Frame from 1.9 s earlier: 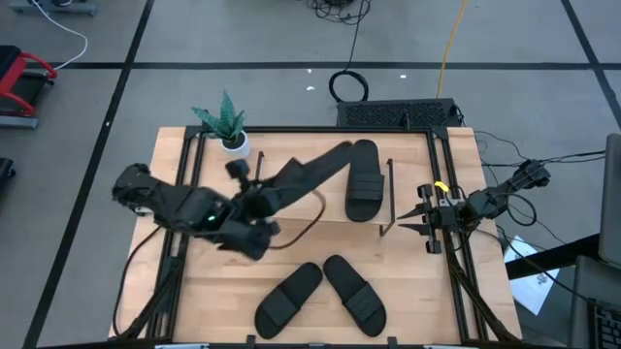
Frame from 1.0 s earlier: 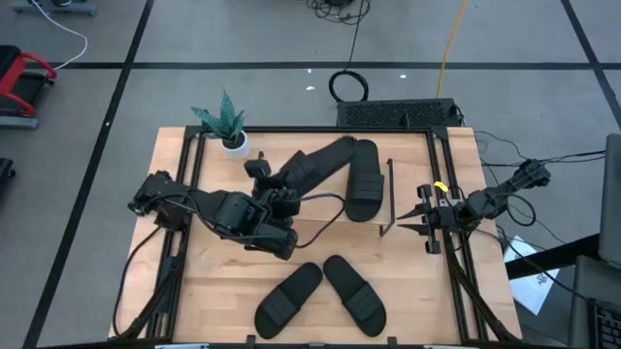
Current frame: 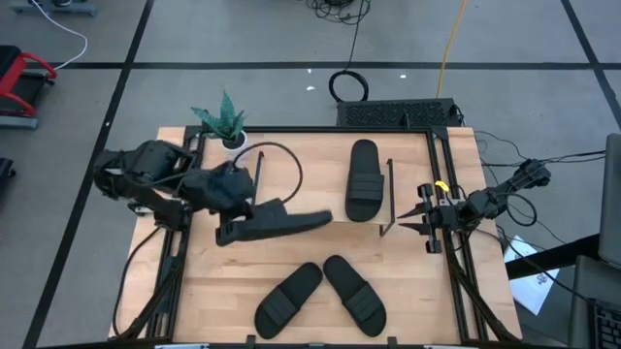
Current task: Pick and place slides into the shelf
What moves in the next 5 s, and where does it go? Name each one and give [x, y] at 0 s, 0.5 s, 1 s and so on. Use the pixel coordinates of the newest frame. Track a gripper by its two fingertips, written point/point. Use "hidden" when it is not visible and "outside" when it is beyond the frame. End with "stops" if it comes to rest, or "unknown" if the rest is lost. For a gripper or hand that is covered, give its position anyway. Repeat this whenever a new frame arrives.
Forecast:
black slide sandal: [275, 224] [290, 209] [296, 201] [293, 204] [295, 207] [297, 210] stops
robot's left gripper: [254, 207]/[254, 207] [263, 186]/[263, 186] [275, 194]/[275, 194] [273, 199]/[273, 199] [273, 205]/[273, 205] [276, 214]/[275, 219] [277, 213]/[273, 221] [275, 210]/[272, 218] [274, 212]/[271, 221] [268, 209]/[265, 218] [265, 235]/[263, 247]

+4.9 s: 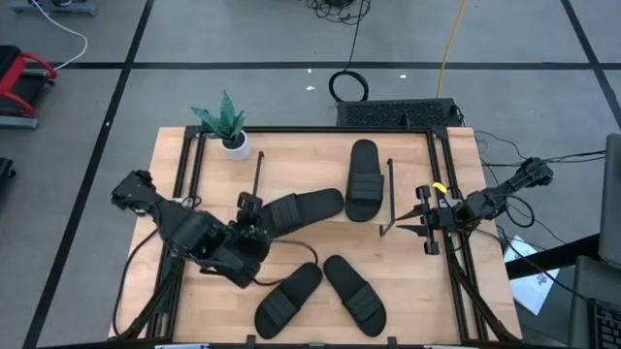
robot's left gripper: [266, 219]/[264, 229] [288, 314]/[277, 324] [322, 291]/[315, 300] [294, 154]/[293, 168] [264, 148]/[265, 149] [271, 184]/[271, 184] [257, 191]/[257, 191] [265, 195]/[265, 202] [267, 198]/[266, 211] [276, 200]/[274, 211] [281, 203]/[277, 214]

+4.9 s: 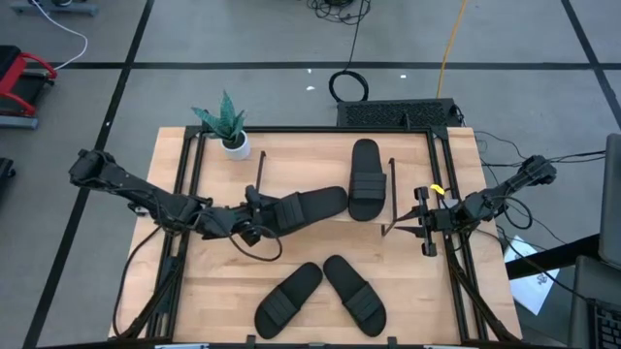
black slide sandal: [304, 210] [304, 209] [304, 209] [296, 205] [284, 198] [302, 200] [304, 193] [300, 191] [301, 199] [303, 202] [308, 202]
robot's left gripper: [281, 200]/[278, 211] [282, 205]/[279, 215] [284, 199]/[281, 210] [285, 208]/[283, 214] [266, 203]/[266, 203] [291, 209]/[291, 209] [284, 196]/[284, 196] [278, 198]/[278, 198] [286, 213]/[286, 213] [290, 209]/[290, 209] [295, 211]/[295, 211]

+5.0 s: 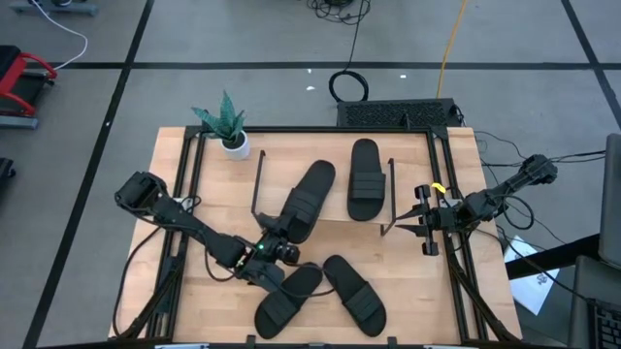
robot's left gripper: [295, 211]/[295, 211] [295, 209]/[297, 214] [294, 198]/[299, 207] [300, 202]/[301, 210] [289, 208]/[291, 214] [262, 197]/[265, 212] [243, 192]/[244, 204] [241, 206]/[241, 207] stops
robot's right gripper: [396, 225]/[395, 220] [396, 225]/[395, 220] [396, 225]/[395, 220] [396, 225]/[395, 220] [396, 225]/[395, 220] [393, 219]/[393, 214] [392, 220]/[391, 215] [387, 206]/[387, 204] [361, 174]/[361, 174] [333, 159]/[332, 158] [320, 171]/[318, 163]

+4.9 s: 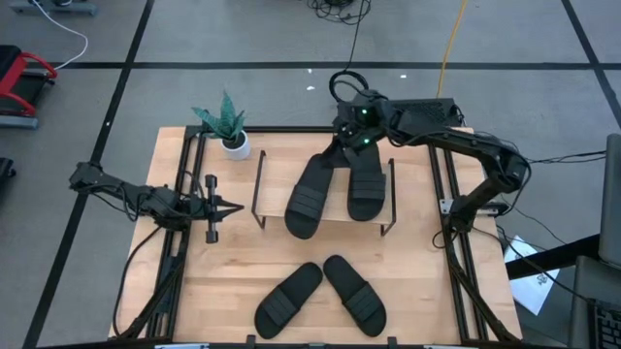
black slide sandal: [310, 196] [310, 196] [310, 196] [309, 193] [314, 187] [325, 184] [329, 187] [331, 187] [325, 182] stops
black slide sandal: [366, 180] [366, 180] [366, 180] [365, 180] [365, 178] [365, 178] [365, 178] [365, 178] [359, 173] stops
wooden shelf with black metal frame: [324, 189] [324, 189] [324, 189] [324, 188] [323, 185] [323, 185] [323, 185] [323, 185] [318, 180] stops
robot's right gripper: [321, 167]/[319, 160] [318, 191]/[316, 183] [316, 201]/[314, 192] [312, 199]/[310, 195] [318, 196]/[318, 196] [329, 190]/[329, 190] [335, 194]/[335, 194] [337, 195]/[336, 195] [329, 185]/[327, 179] [328, 179]/[326, 170] [322, 196]/[321, 187]

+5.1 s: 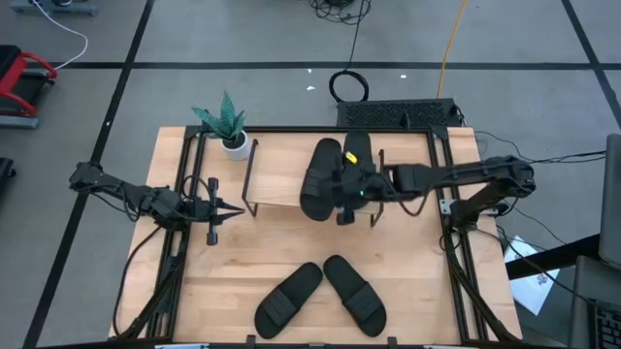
robot's left gripper: [245, 210]/[245, 212] [245, 210]/[245, 212] [245, 210]/[245, 212] [245, 210]/[245, 212] [245, 210]/[245, 212] [245, 210]/[245, 212] [240, 185]/[240, 187] [236, 182]/[237, 183] [242, 187]/[243, 188] [249, 194]/[249, 195] [251, 197]/[251, 199]
robot's right gripper: [320, 192]/[320, 183] [319, 227]/[318, 222] [321, 233]/[321, 233] [320, 229]/[320, 229] [322, 219]/[322, 219] [323, 220]/[323, 220] [351, 204]/[351, 199] [366, 219]/[366, 218] [367, 223]/[367, 223] [371, 216]/[371, 216] [372, 210]/[372, 210]

